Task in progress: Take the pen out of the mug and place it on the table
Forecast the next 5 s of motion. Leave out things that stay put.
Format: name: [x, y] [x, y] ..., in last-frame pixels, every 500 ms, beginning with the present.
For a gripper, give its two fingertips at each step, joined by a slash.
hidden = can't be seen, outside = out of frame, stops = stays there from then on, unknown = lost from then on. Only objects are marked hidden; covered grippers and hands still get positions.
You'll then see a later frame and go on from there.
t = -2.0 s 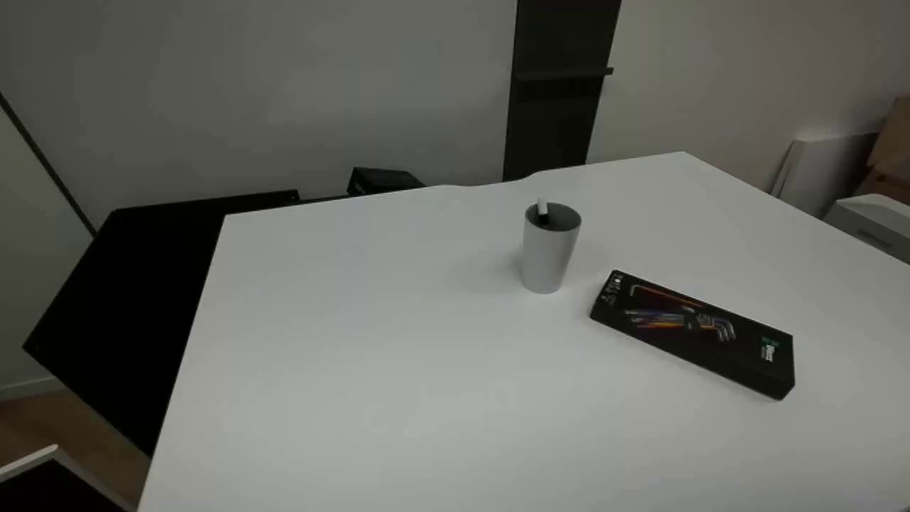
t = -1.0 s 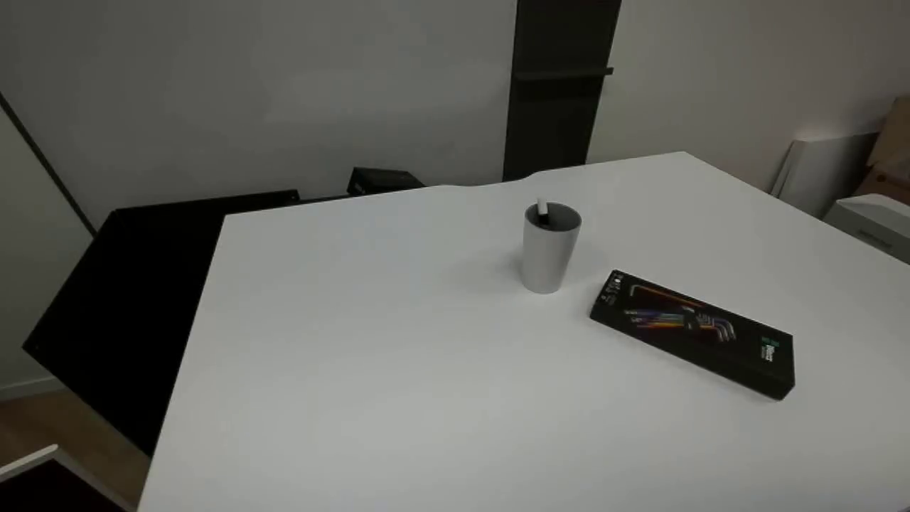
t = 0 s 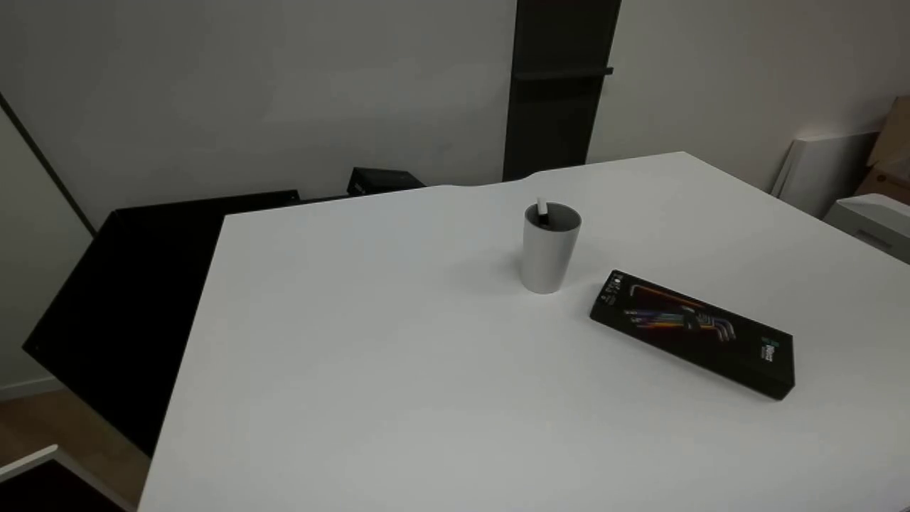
gripper: outside outside/[882, 19] [829, 18]/[797, 18] [760, 25]/[727, 27] [692, 42]/[659, 44] [641, 67]/[607, 70] [603, 92]/[569, 98] [595, 106]/[561, 115] [597, 119]/[564, 128] [596, 156]/[562, 167] [585, 165]/[543, 175]

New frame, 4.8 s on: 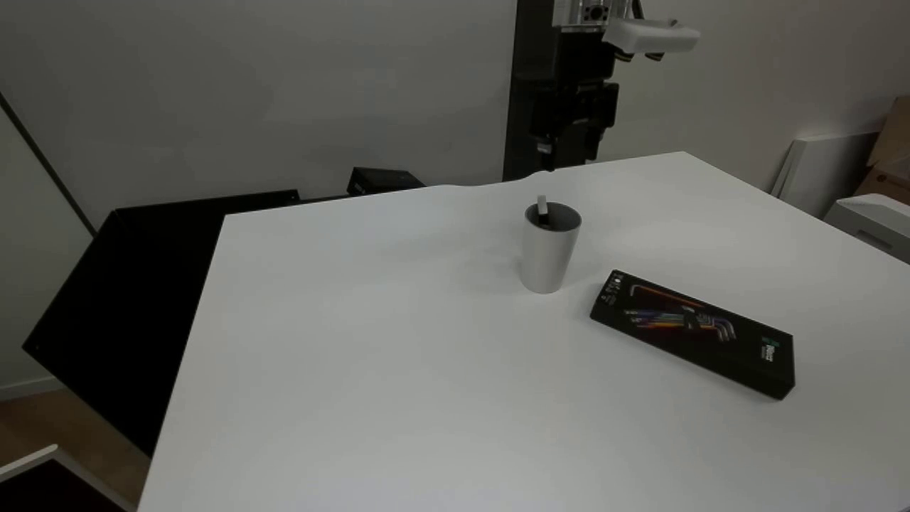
black and white marker pen: [546, 240] [546, 240] [546, 240] [546, 240] [546, 240] [546, 240] [546, 240] [546, 240] [547, 240] [551, 235] [563, 213]
gripper: [587, 160]/[548, 170] [586, 178]/[542, 188] [585, 183]/[541, 192] [582, 188]/[538, 198] [584, 197]/[540, 208] [583, 194]/[539, 205] [574, 198]/[532, 209] [566, 194]/[525, 205] [555, 201]/[532, 207] [550, 201]/[539, 205] [564, 176]/[552, 179]

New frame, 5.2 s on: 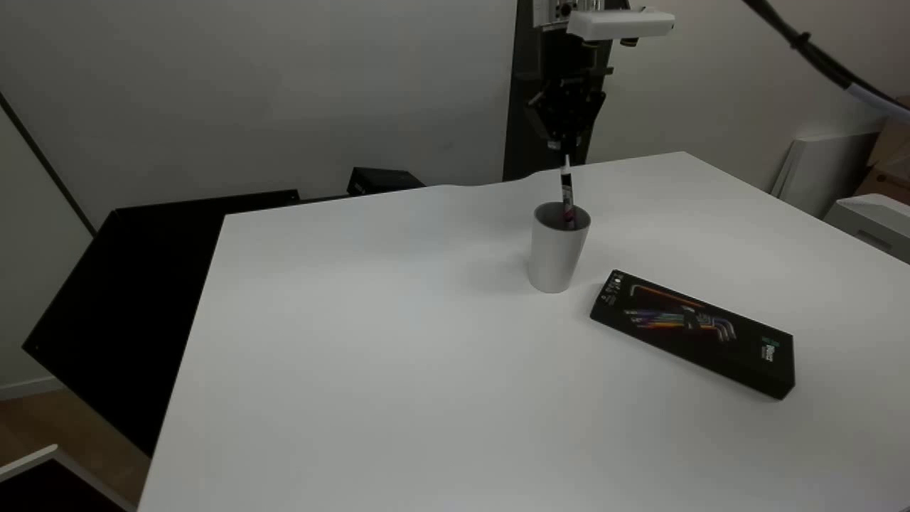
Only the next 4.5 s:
black and white marker pen: [569, 201] [570, 175] [554, 151] [530, 141] [517, 185] [512, 240] [532, 294] [575, 341] [563, 374] [558, 378]
gripper: [570, 163]/[558, 166] [573, 136]/[561, 139] [556, 108]/[544, 111] [530, 98]/[520, 101] [508, 134]/[499, 137] [503, 196]/[495, 201] [517, 246]/[507, 253] [552, 287]/[541, 295] [553, 285]/[530, 301] [494, 233]/[449, 250]

